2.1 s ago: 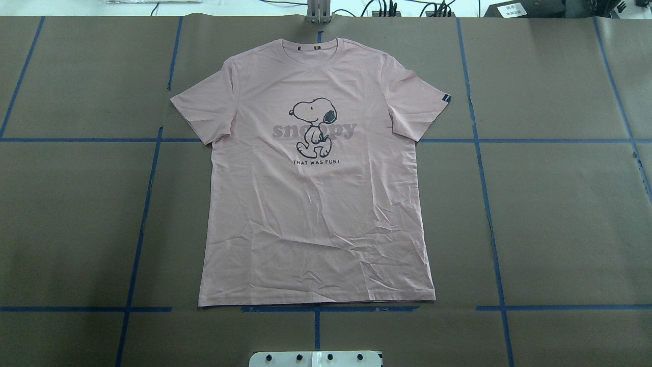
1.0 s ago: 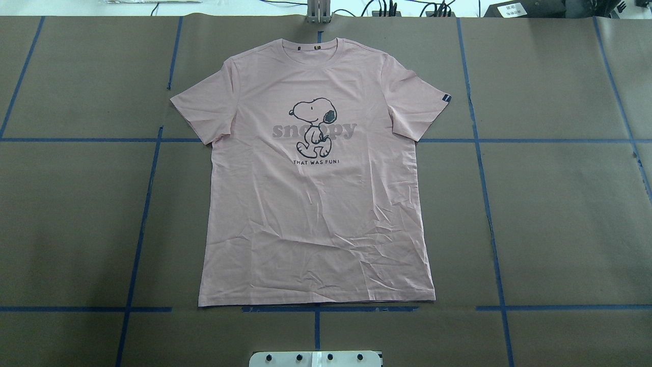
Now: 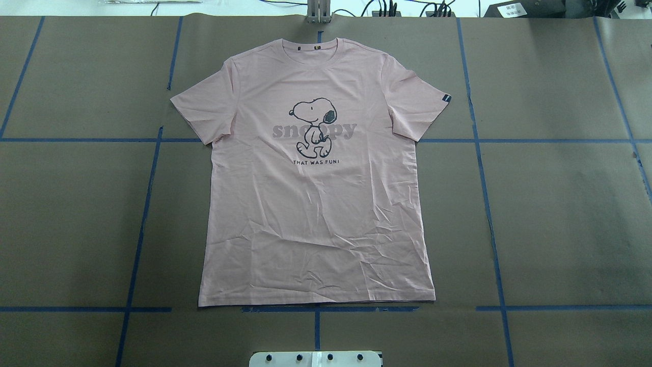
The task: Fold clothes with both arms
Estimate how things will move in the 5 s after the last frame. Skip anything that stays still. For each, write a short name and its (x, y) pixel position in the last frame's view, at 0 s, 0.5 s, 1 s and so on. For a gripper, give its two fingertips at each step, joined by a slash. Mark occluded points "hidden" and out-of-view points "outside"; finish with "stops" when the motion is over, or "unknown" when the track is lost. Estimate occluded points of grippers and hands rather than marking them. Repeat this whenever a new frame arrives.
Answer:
robot's right gripper: (651, 50)/outside (541, 49)/(578, 44) (471, 69)/(497, 70) (449, 84)/(471, 85) (436, 91)/(456, 92) (433, 94)/(451, 95) (436, 94)/(453, 95) (439, 95)/(454, 95) (445, 94)/(445, 94) (433, 81)/(434, 82) (393, 75)/(393, 75)

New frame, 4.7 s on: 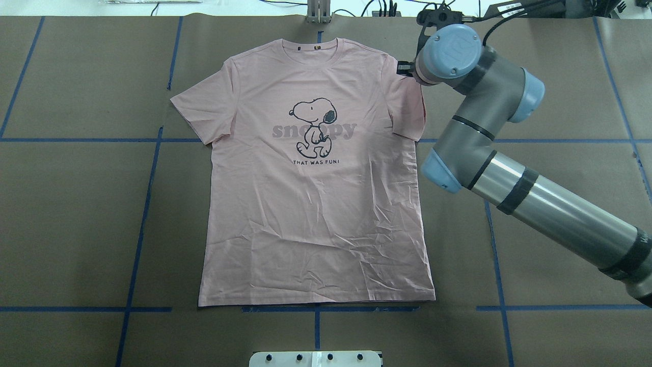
robot's left gripper: outside outside outside (7, 36)/(36, 56) (94, 60)/(124, 68) (152, 84)/(173, 85) (162, 96)/(181, 97) (169, 102)/(185, 103) (179, 101)/(182, 101) (189, 92)/(190, 92) (224, 90)/(224, 90)
robot's right gripper: (419, 75)/(420, 75) (383, 78)/(384, 78) (368, 79)/(386, 81) (367, 57)/(403, 58) (448, 42)/(486, 36) (484, 46)/(521, 40) stops

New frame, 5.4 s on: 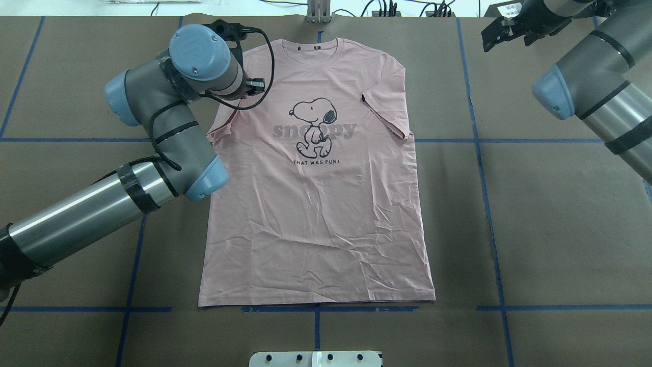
robot's left gripper: (243, 94)/(244, 94) (243, 91)/(266, 92) (234, 108)/(272, 111) (227, 180)/(265, 184) (217, 255)/(254, 255) (206, 282)/(230, 281) (200, 285)/(221, 284) (197, 288)/(217, 288) (205, 293)/(211, 293) (203, 295)/(212, 295) (199, 295)/(213, 295)
robot's right gripper: (485, 48)/(523, 43) (468, 55)/(506, 50) (410, 105)/(449, 108) (405, 212)/(446, 219) (405, 275)/(445, 284) (403, 283)/(443, 292) stops

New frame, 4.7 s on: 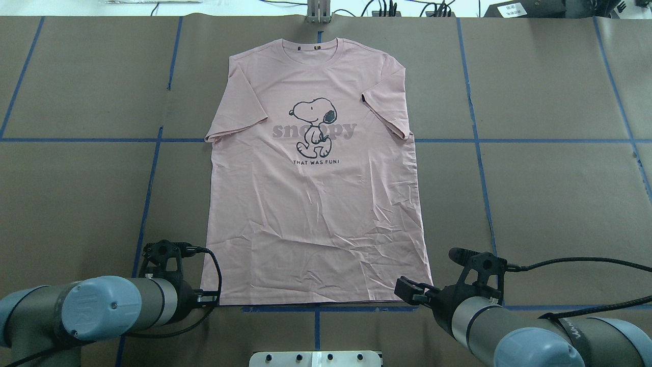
robot's left gripper: (200, 295)/(214, 295) (198, 295)/(213, 296) (207, 296)/(208, 296) (211, 295)/(212, 295) (213, 292)/(214, 292) (212, 284)/(213, 284) (212, 281)/(212, 281) (211, 277)/(212, 277) (211, 275)/(212, 276) (211, 274)/(212, 274) (208, 264)/(209, 264)
robot's right gripper: (402, 281)/(443, 290) (402, 281)/(443, 290) (403, 281)/(443, 290) (404, 281)/(444, 290) (410, 283)/(442, 289) (422, 285)/(445, 288) (426, 283)/(446, 285) (423, 282)/(442, 284) (418, 283)/(435, 285) (425, 284)/(425, 284) (428, 278)/(428, 278)

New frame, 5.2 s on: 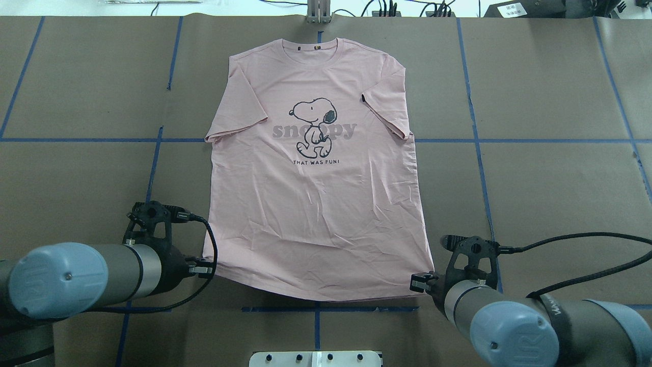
pink Snoopy T-shirt: (317, 174) (325, 174) (324, 156) (324, 144) (323, 138) (322, 133) stops
robot's left gripper: (201, 255)/(201, 256) (193, 230)/(194, 230) (207, 172)/(208, 172) (218, 115)/(218, 115) (229, 79)/(229, 79) (219, 57)/(222, 57) (200, 51)/(227, 59) (181, 98)/(215, 109) (198, 151)/(223, 156) (213, 173)/(236, 178) (227, 181)/(228, 181)
robot's right gripper: (439, 270)/(440, 271) (456, 256)/(456, 256) (458, 199)/(458, 199) (441, 134)/(442, 134) (425, 102)/(426, 102) (420, 76)/(428, 77) (414, 69)/(447, 71) (423, 76)/(460, 78) stops

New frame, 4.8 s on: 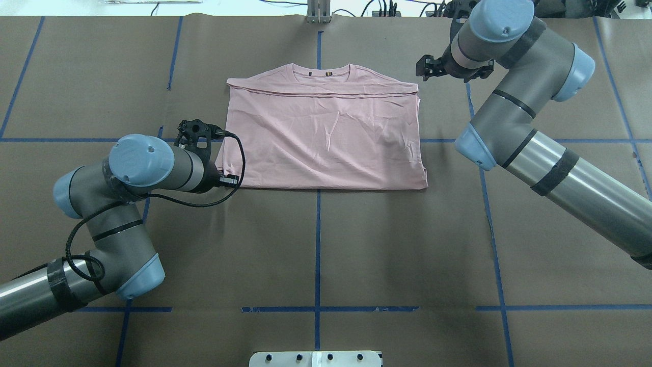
pink Snoopy T-shirt: (321, 131) (317, 130) (295, 130) (273, 119) (251, 108) stops
robot's left gripper: (223, 180)/(233, 182) (218, 171)/(219, 171) (176, 127)/(177, 127) (162, 73)/(163, 73) (152, 52)/(157, 54) (134, 40)/(163, 52) stops
robot's right gripper: (425, 78)/(463, 79) (425, 78)/(462, 79) (418, 81)/(455, 83) (411, 84)/(448, 86) (389, 89)/(426, 93) (337, 104)/(368, 110) (317, 117)/(341, 122) (318, 123)/(339, 127) (319, 128)/(338, 131) (320, 130)/(337, 133) (327, 134)/(329, 134)

